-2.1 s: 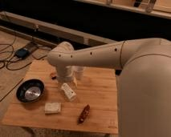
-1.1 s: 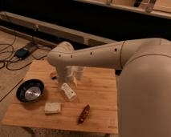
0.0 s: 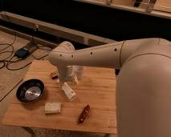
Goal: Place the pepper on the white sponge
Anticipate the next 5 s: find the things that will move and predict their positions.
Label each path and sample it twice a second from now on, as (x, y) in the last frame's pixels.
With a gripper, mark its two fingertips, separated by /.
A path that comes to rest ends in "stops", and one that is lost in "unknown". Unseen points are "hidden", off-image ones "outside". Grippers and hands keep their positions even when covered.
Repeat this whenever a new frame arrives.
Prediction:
dark red pepper: (84, 114) (84, 114) (84, 114) (84, 114) (84, 114) (84, 114) (84, 114) (84, 114) (85, 114) (83, 112) (79, 107)
robot's right gripper: (62, 88)/(78, 87) (69, 90)/(85, 89) (75, 96)/(91, 98) (78, 101)/(93, 104) (80, 106)/(95, 109) (80, 110)/(95, 113) (79, 111)/(94, 115) (81, 112)/(92, 115) (86, 114)/(87, 114) (85, 112)/(86, 112) (80, 106)/(81, 106)

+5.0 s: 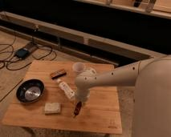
dark red pepper: (79, 107) (68, 106) (61, 108) (56, 108) (53, 108) (52, 108) stops
robot's right gripper: (80, 106)/(81, 106) (70, 105)/(71, 105) (62, 106)/(63, 106) (56, 107)/(57, 107) (54, 107)/(55, 107) (53, 107)/(54, 107) (47, 108)/(58, 106) (45, 107)/(61, 104) (45, 106)/(61, 103) (47, 101)/(63, 99) (50, 98)/(66, 96)

